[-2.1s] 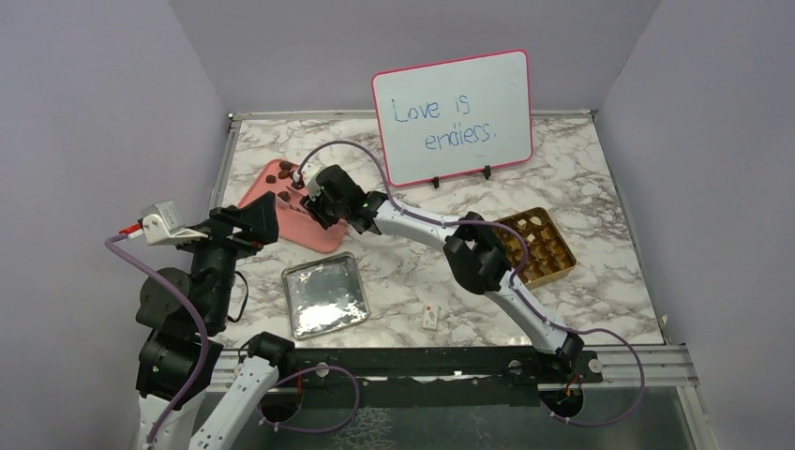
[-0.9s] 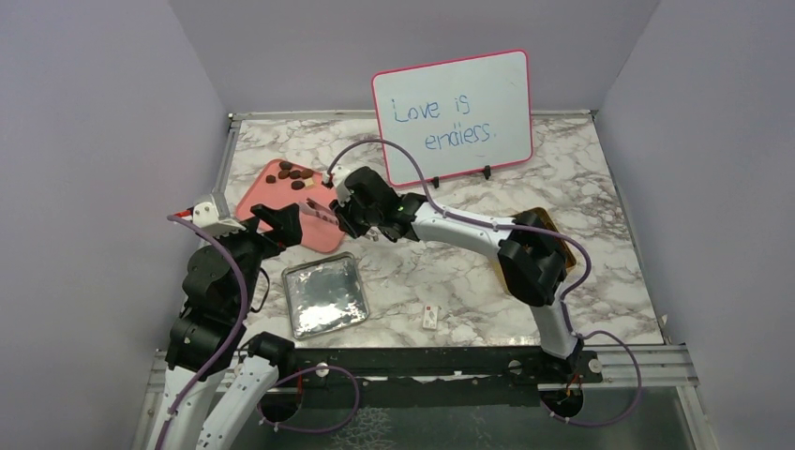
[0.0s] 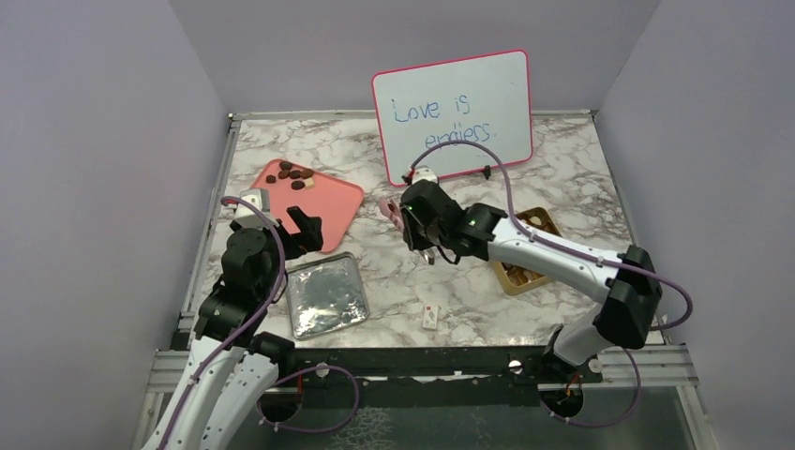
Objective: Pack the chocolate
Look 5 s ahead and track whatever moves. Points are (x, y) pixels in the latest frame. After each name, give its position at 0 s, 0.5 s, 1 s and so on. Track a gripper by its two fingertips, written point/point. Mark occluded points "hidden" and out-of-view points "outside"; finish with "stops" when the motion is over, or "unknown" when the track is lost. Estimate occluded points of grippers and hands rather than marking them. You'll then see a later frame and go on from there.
pink-tipped tongs: (409, 231) (455, 237) (488, 242) (515, 250) (526, 255) (527, 257) (526, 251) (489, 229) (424, 207) (359, 200) (336, 194)
robot's left gripper: (281, 225)/(318, 217) (281, 224)/(318, 218) (280, 223)/(318, 217) (280, 223)/(318, 217) (280, 222)/(318, 217) (280, 222)/(318, 217) (280, 222)/(318, 217) (275, 222)/(313, 216) (262, 222)/(300, 214) (248, 225)/(286, 213) (242, 226)/(280, 213)
robot's right gripper: (406, 237)/(413, 234) (450, 237)/(459, 239) (478, 244)/(487, 247) (515, 248)/(524, 253) (520, 258)/(529, 263) (519, 259)/(530, 267) (520, 253)/(530, 259) (488, 226)/(499, 228) (420, 213)/(429, 210) (357, 205)/(366, 198) (333, 197)/(341, 189)

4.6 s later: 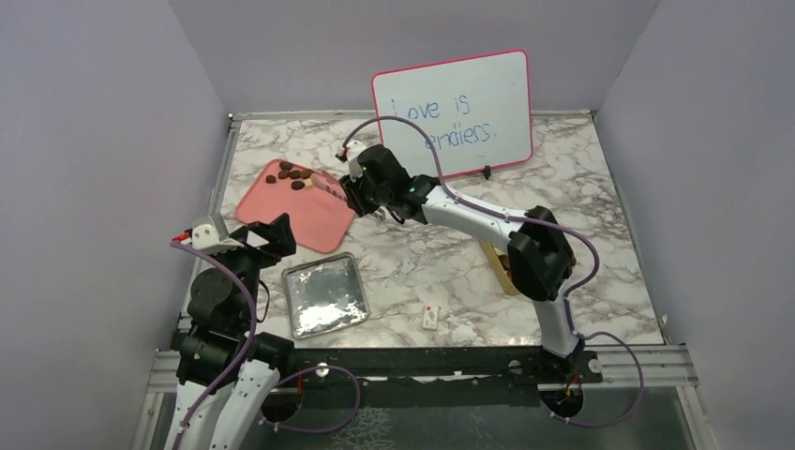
pink-tipped tongs: (348, 199) (333, 193) (329, 192) (332, 196) (333, 198) (338, 210) (349, 220) (355, 224) (359, 226) (365, 226) (396, 237)
white chocolate piece: (309, 183) (309, 183) (309, 183) (309, 183) (309, 183) (312, 193) (324, 203) (330, 208) (334, 210) hidden hidden
robot's right gripper: (349, 203)/(357, 196) (332, 198)/(340, 189) (331, 202)/(338, 194) (331, 207)/(339, 199) (333, 209)/(339, 203) (337, 219)/(341, 214) (350, 229)/(355, 224) (357, 236)/(362, 231) (361, 238)/(367, 232) (366, 235)/(372, 230) (398, 245)/(405, 240)

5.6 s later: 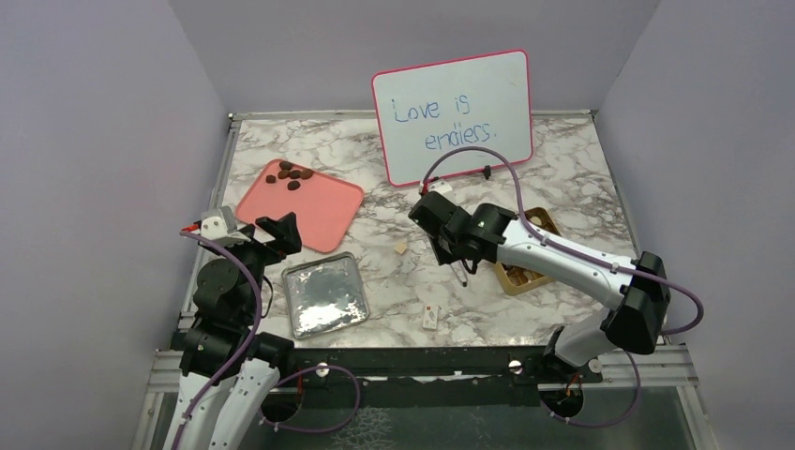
pink-tipped tongs: (445, 252) (434, 261) (428, 267) (431, 268) (442, 262) (481, 251) (513, 256) (527, 265) (528, 267) (529, 266) (531, 258)
robot's right gripper: (441, 252)/(450, 249) (429, 271)/(438, 264) (430, 278)/(439, 269) (430, 274)/(436, 270) (436, 262)/(443, 260) (475, 246)/(482, 248) (518, 255)/(524, 258) (527, 264)/(533, 267) (526, 266)/(533, 271) (526, 265)/(536, 272) (529, 253)/(539, 259)

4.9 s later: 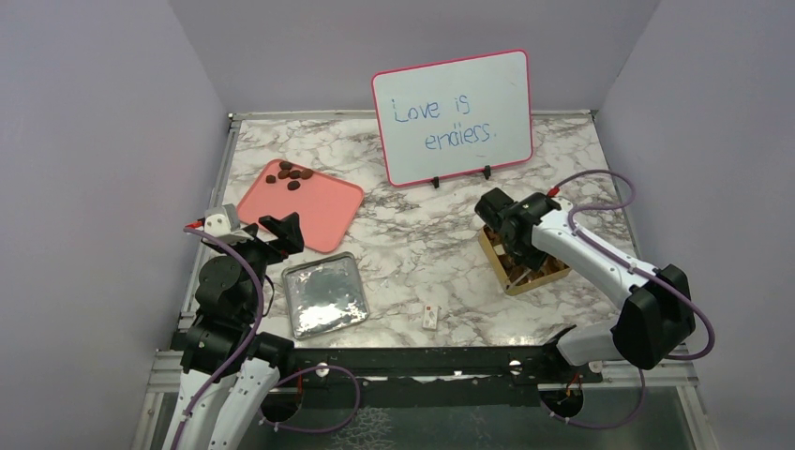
pink-tipped tongs: (530, 262) (527, 245) (489, 224) (454, 223) (422, 226) (393, 226) (389, 220) (359, 201) (337, 192) stops
robot's left gripper: (256, 223)/(294, 212) (269, 221)/(307, 212) (295, 220)/(330, 214) (328, 210)/(359, 201) (328, 196)/(358, 185) (319, 209)/(350, 197) (305, 209)/(340, 198) (262, 215)/(299, 204) (254, 223)/(293, 212) stops
robot's right gripper: (529, 257)/(539, 263) (523, 236)/(535, 241) (489, 228)/(500, 227) (455, 230)/(463, 226) (412, 244)/(419, 237) (395, 230)/(402, 223) (393, 225)/(400, 217) (359, 206)/(367, 197) (331, 197)/(338, 187) stops

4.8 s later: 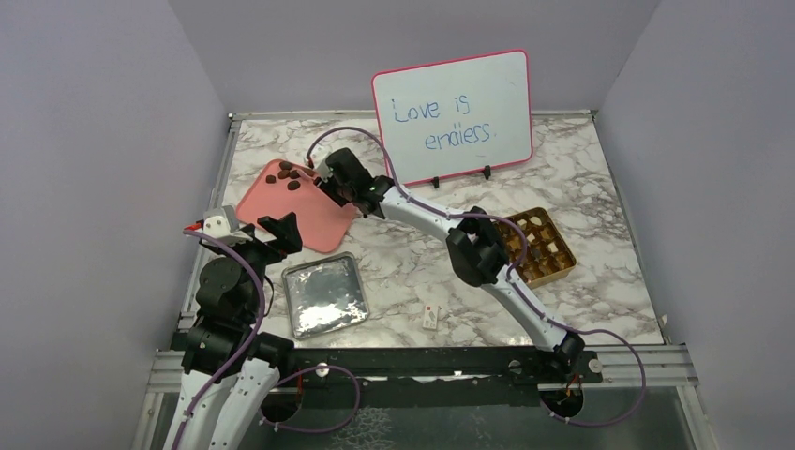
pink-tipped tongs: (330, 189) (334, 188) (335, 192) (342, 199) (351, 201) (376, 209) (417, 219) (464, 237) (503, 245) (526, 253) (537, 264)
brown chocolate piece: (307, 174) (308, 173) (309, 175) (314, 179) (321, 182) (350, 184) hidden hidden hidden hidden hidden
robot's right gripper: (334, 191)/(341, 181) (332, 193)/(338, 184) (336, 201)/(341, 195) (344, 209)/(348, 205) (349, 208)/(353, 204) (375, 219)/(380, 216) (411, 222)/(417, 222) (469, 242)/(476, 245) (500, 241)/(507, 247) (530, 251)/(536, 257) (534, 266)/(540, 271)

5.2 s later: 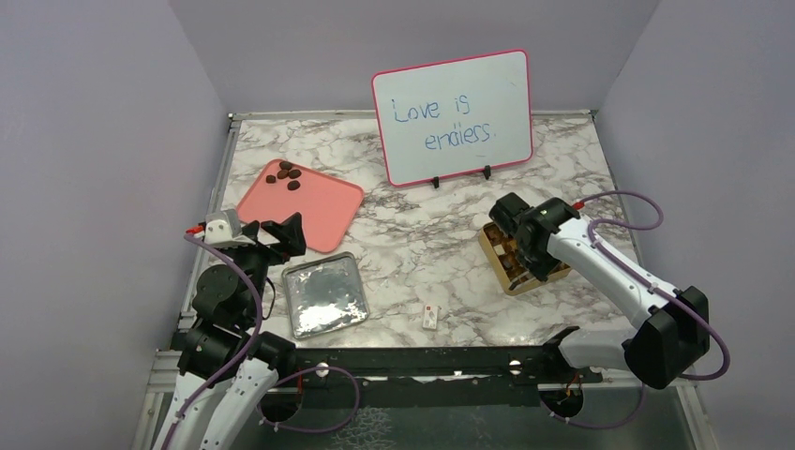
pink-tipped tongs: (539, 267) (538, 266) (538, 256) (526, 230) (448, 214) (370, 197) (346, 194) (337, 193) (327, 193) stops
robot's right gripper: (537, 268)/(543, 274) (535, 268)/(542, 276) (532, 258)/(539, 266) (501, 219)/(509, 223) (437, 204)/(444, 203) (365, 201)/(372, 196) (323, 199)/(328, 191) (326, 204)/(330, 194) stops

